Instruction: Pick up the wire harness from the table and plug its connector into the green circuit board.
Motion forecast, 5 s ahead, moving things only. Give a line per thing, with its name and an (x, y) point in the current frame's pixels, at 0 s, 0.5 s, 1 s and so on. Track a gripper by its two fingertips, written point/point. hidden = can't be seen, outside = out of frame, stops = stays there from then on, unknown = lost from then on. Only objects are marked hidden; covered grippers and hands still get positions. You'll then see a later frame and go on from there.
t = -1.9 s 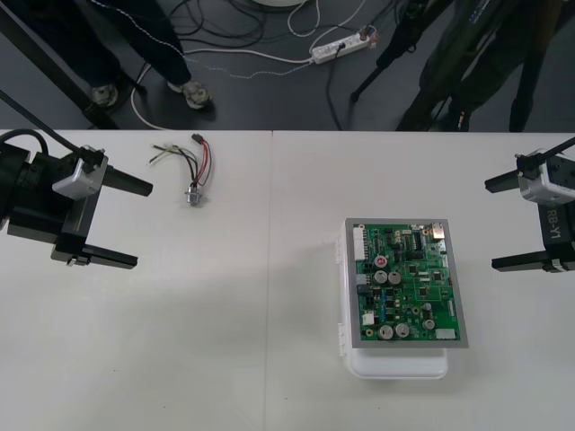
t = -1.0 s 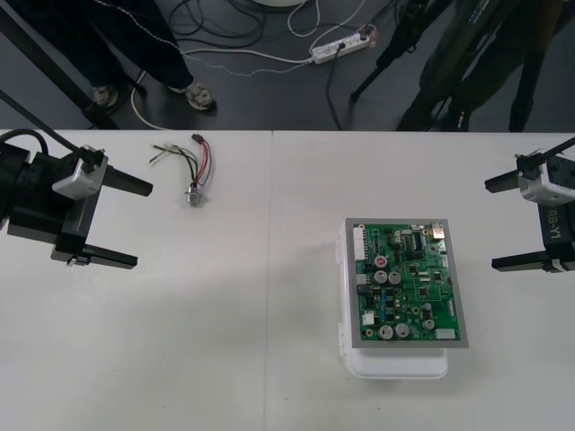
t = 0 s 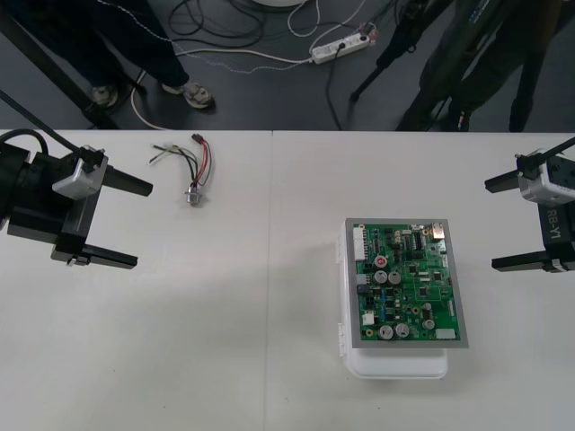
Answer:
robot's left gripper: (131, 263)/(146, 199) (131, 263)/(146, 199) (136, 276)/(152, 213) (136, 276)/(152, 213) (134, 271)/(147, 211) (137, 242)/(139, 188) (154, 230)/(151, 179) (169, 225)/(153, 182) (172, 220)/(152, 185) (186, 213)/(156, 184) (205, 209)/(172, 186)
robot's right gripper: (493, 257)/(487, 189) (493, 257)/(487, 189) (493, 257)/(487, 189) (493, 257)/(487, 189) (489, 263)/(483, 196) (483, 266)/(477, 198) (449, 268)/(446, 202) (420, 268)/(419, 203) (406, 267)/(402, 201) (407, 269)/(402, 197) (417, 262)/(410, 193)

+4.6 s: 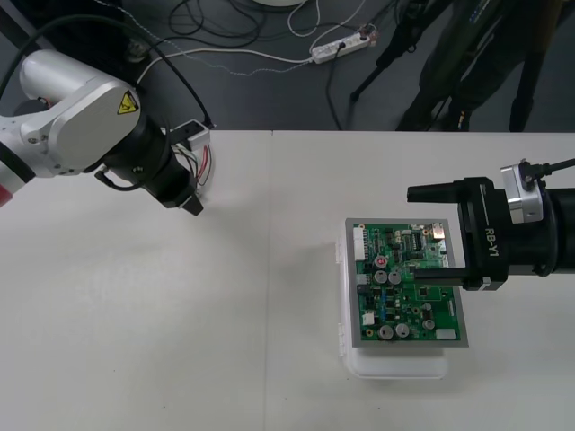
robot's left gripper: (191, 213)/(161, 185) (207, 205)/(173, 182) (208, 189)/(170, 169) (213, 194)/(174, 177) (208, 211)/(169, 196) (210, 208)/(172, 193) (211, 201)/(173, 188) (211, 198)/(174, 185) (209, 202)/(174, 190) (209, 203)/(175, 191) (201, 200)/(183, 194)
robot's right gripper: (411, 267)/(405, 196) (417, 260)/(410, 191) (408, 257)/(403, 187) (408, 256)/(403, 185) (406, 251)/(404, 179) (406, 244)/(405, 170) (407, 233)/(409, 161) (413, 225)/(412, 154) (413, 223)/(411, 152) (404, 234)/(399, 162) (403, 234)/(398, 162)

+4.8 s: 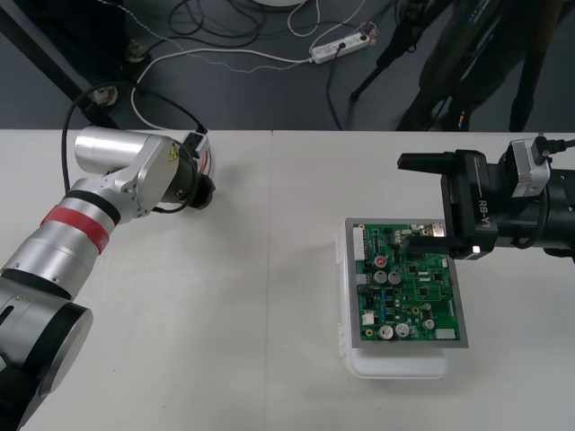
wire harness with metal connector: (190, 168) (190, 167) (190, 165) (190, 163) (191, 159) (191, 152) (192, 144) (190, 154) (189, 163) (204, 167) (228, 168)
robot's left gripper: (203, 201)/(182, 193) (198, 200)/(185, 196) (198, 200)/(185, 196) (198, 199)/(185, 194) (198, 193)/(185, 187) (194, 179)/(182, 174) (191, 179)/(179, 170) (182, 196)/(172, 185) (172, 213)/(165, 199) (180, 222)/(178, 204) (200, 230)/(200, 210)

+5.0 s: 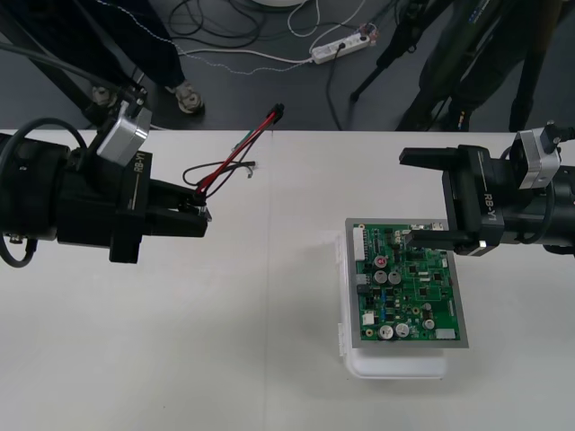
wire harness with metal connector: (228, 168) (270, 196) (301, 224) (327, 251) (352, 277) (362, 288) (361, 286) stops
robot's left gripper: (200, 230)/(200, 210) (237, 265)/(240, 241) (250, 303)/(260, 275) (272, 342)/(285, 310) (291, 367)/(306, 334) (296, 376)/(311, 343) stops
robot's right gripper: (407, 228)/(400, 157) (407, 228)/(400, 157) (407, 228)/(400, 157) (410, 226)/(402, 154) (411, 226)/(402, 154) (411, 226)/(403, 154) (425, 223)/(415, 150) (450, 213)/(436, 141) (467, 211)/(452, 138) (492, 199)/(468, 126) (482, 213)/(446, 143)

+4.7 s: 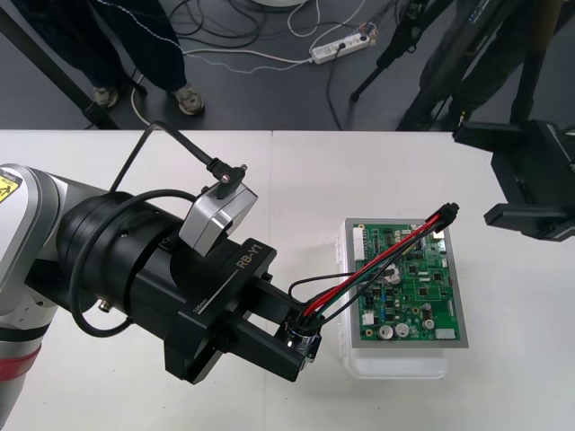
robot's left gripper: (294, 373)/(310, 341) (293, 373)/(310, 342) (293, 373)/(310, 342) (293, 373)/(310, 342) (293, 373)/(310, 342) (292, 374)/(310, 342) (292, 374)/(310, 342) (292, 374)/(309, 342) (292, 374)/(309, 342) (292, 375)/(310, 342) (271, 412)/(324, 316)
robot's right gripper: (489, 205)/(459, 132) (487, 220)/(440, 147) (494, 245)/(426, 165) (500, 273)/(411, 184) (503, 274)/(405, 185) (515, 272)/(411, 182) (524, 269)/(416, 177) (505, 251)/(430, 189) (469, 222)/(457, 212) stops

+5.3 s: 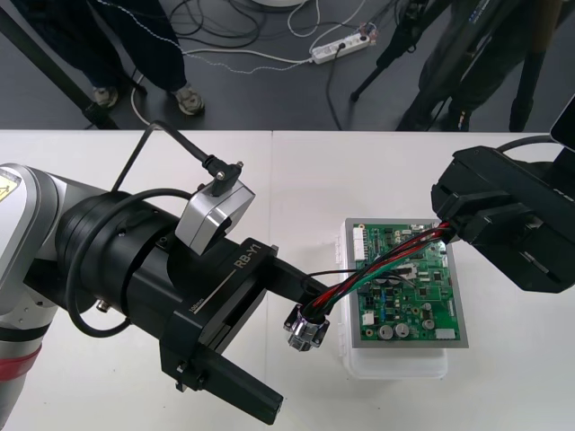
wire harness with metal connector: (363, 280) (359, 267) (361, 255) (374, 246) (364, 239) (348, 239) (332, 229) (327, 227) (326, 222) (324, 217) (324, 216)
robot's left gripper: (271, 412)/(324, 316) (270, 406)/(321, 312) (253, 367)/(300, 278) (235, 331)/(275, 250) (256, 283)/(277, 214) (256, 260)/(268, 194) (260, 254)/(266, 186) (274, 257)/(275, 186) (269, 248)/(268, 169) (278, 256)/(277, 177) (286, 246)/(285, 165)
robot's right gripper: (468, 221)/(456, 212) (468, 213)/(457, 204) (474, 202)/(463, 193) (455, 201)/(447, 192) (429, 200)/(423, 191) (386, 211)/(383, 203) (363, 191)/(362, 184) (357, 192)/(356, 184) (351, 188)/(351, 179) stops

